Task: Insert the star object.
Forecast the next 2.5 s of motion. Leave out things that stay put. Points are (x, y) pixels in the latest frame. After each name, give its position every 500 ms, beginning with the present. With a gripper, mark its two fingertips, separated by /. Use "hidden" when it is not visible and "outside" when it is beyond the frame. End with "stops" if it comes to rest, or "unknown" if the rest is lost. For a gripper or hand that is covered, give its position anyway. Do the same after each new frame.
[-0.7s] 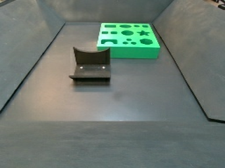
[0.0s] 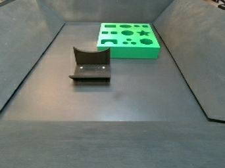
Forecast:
brown star peg: hidden (137, 0) (138, 9) (141, 20) (144, 21) (143, 24)
robot gripper: outside outside (131, 11)/(145, 12) (134, 21)/(148, 23) (137, 22)/(150, 25) (137, 25)/(150, 27)

